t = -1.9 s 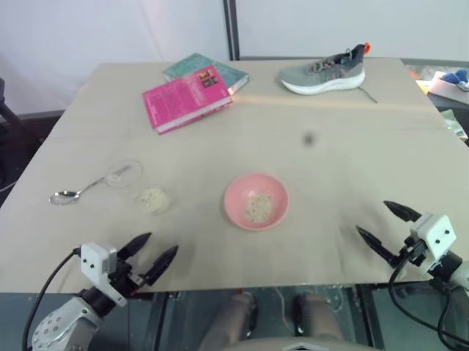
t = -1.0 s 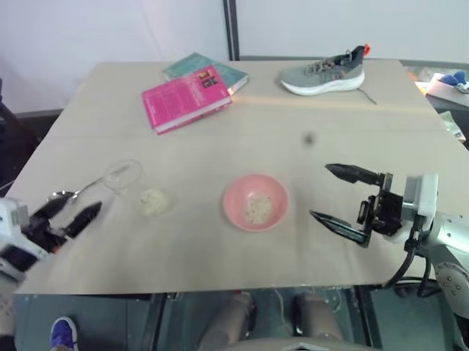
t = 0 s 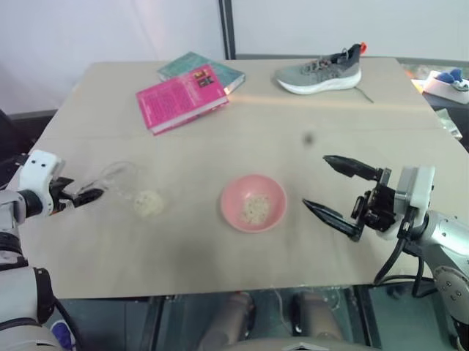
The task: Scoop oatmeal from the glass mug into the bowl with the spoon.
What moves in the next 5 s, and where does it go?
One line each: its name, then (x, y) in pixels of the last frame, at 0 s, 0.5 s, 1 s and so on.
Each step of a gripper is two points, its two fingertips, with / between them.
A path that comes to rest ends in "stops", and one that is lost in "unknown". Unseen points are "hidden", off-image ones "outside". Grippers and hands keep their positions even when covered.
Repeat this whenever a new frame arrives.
metal spoon: (85, 188) (82, 192) (82, 199) (86, 197) (89, 196) (88, 180) (74, 70) (174, 36) (216, 44) (225, 49) (266, 41)
glass mug: (132, 191) (125, 195) (125, 195) (128, 193) (131, 191) (132, 190) (132, 190) (119, 196) hidden (106, 201) (104, 200)
left gripper: (75, 181)/(104, 192) (72, 197)/(100, 203) (64, 211)/(89, 218) (75, 205)/(91, 209) (85, 199)/(93, 201) (87, 184)/(92, 185) (74, 75)/(79, 76) (169, 36)/(175, 40) (210, 47)/(215, 53) (219, 52)/(223, 58) (145, 22)/(169, 43)
right gripper: (302, 199)/(322, 156) (303, 199)/(327, 156) (298, 194)/(320, 152) (302, 205)/(321, 159) (305, 217)/(321, 167) (309, 220)/(325, 171) (295, 158)/(320, 120) (247, 42)/(283, 36) (231, 12)/(251, 11) (237, 16)/(247, 14) (285, 10)/(294, 9)

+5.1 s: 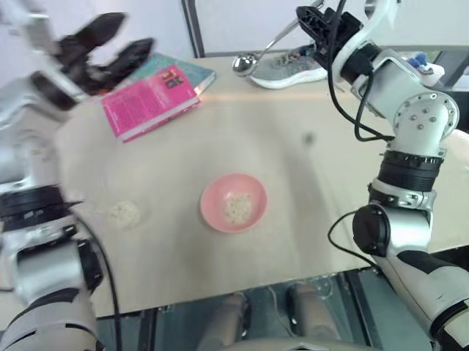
metal spoon: (276, 39) (274, 69) (280, 74) (284, 79) (267, 78) (219, 72) (211, 99) (218, 107) (231, 105) (246, 103) (259, 97)
glass mug: (104, 200) (107, 201) (115, 199) (121, 197) (140, 174) (185, 121) (195, 113) (203, 113) (215, 121) (222, 124) (226, 127)
left gripper: (126, 14)/(155, 39) (20, 173)/(48, 178) (68, 179)/(95, 189) (97, 179)/(117, 186) (124, 157)/(131, 159) (166, 105)/(171, 109) (174, 94)/(180, 97) (180, 91)/(186, 95) (191, 101)/(196, 105) (199, 102)/(204, 106) (203, 105)/(208, 108)
right gripper: (297, 9)/(306, 7) (296, 44)/(304, 42) (301, 49)/(309, 47) (304, 53)/(312, 51) (282, 51)/(290, 49) (226, 39)/(234, 37) (209, 91)/(215, 86) (218, 97)/(224, 92) (240, 85)/(246, 82) (261, 84)/(267, 81) (277, 78)/(284, 75)

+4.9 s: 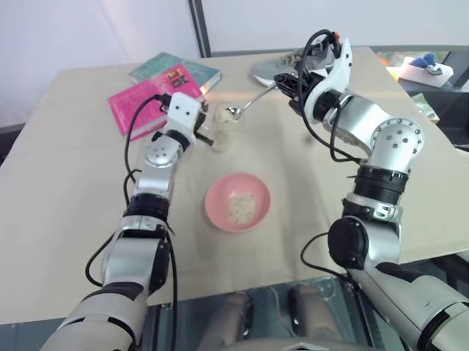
metal spoon: (256, 97) (267, 98) (278, 99) (282, 119) (274, 154) (270, 167) (267, 133) (261, 103) (232, 123) (186, 132) (177, 130)
glass mug: (226, 127) (227, 127) (228, 127) (225, 126) (223, 124) (219, 125) (219, 127) (221, 126) (215, 133) (179, 138) (172, 138)
left gripper: (203, 105)/(208, 108) (205, 105)/(210, 109) (206, 105)/(211, 109) (204, 104)/(209, 107) (202, 100)/(207, 104) (198, 101)/(203, 105) (198, 102)/(203, 106) (203, 101)/(208, 105) (196, 114)/(201, 118) (157, 130)/(164, 134) (147, 144)/(159, 148)
right gripper: (274, 78)/(281, 75) (288, 78)/(295, 76) (303, 79)/(309, 77) (306, 98)/(313, 96) (292, 131)/(298, 128) (277, 149)/(282, 144) (281, 112)/(287, 108) (278, 81)/(285, 78) (243, 100)/(267, 87) (279, 170)/(299, 137) (305, 187)/(327, 152)

